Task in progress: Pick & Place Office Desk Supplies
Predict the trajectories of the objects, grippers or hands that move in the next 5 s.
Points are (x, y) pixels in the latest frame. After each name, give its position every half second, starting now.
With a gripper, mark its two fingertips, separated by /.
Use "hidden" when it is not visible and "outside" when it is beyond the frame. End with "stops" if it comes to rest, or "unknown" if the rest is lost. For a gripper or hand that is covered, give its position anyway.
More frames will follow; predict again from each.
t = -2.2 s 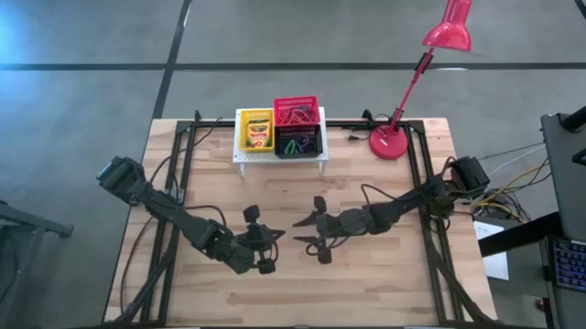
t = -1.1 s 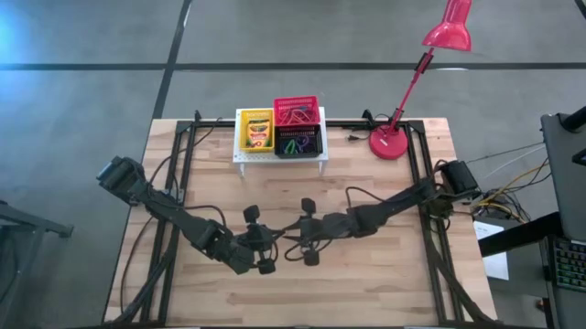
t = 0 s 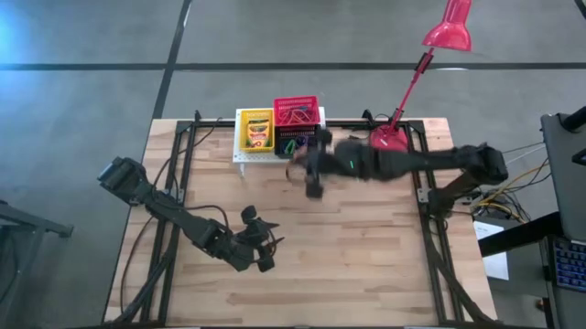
large paper clip: (291, 162) (295, 112) stops
robot's left gripper: (280, 225)/(284, 237) (280, 226)/(284, 237) (280, 226)/(284, 237) (279, 226)/(283, 236) (279, 223)/(283, 233) (280, 220)/(285, 230) (280, 221)/(285, 230) (281, 221)/(285, 230) (281, 219)/(286, 229) (277, 224)/(278, 224) (251, 206)/(251, 206)
robot's right gripper: (291, 164)/(291, 164) (295, 112)/(295, 112) (313, 122)/(318, 115) (338, 158)/(340, 149) (364, 186)/(363, 181) (370, 177)/(370, 177) (370, 182)/(370, 182) (368, 200)/(368, 200) (367, 194)/(367, 194) stops

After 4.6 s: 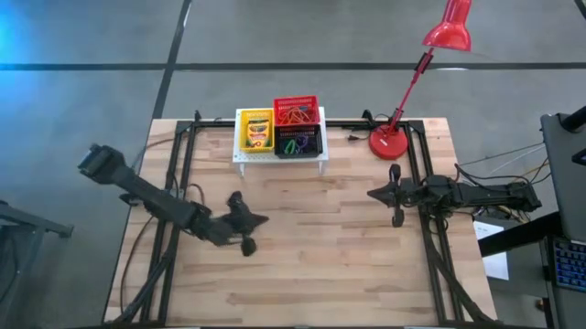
robot's left gripper: (270, 220)/(270, 220) (247, 198)/(247, 198) (241, 202)/(241, 203) (239, 206)/(239, 207) (231, 198)/(231, 198) stops

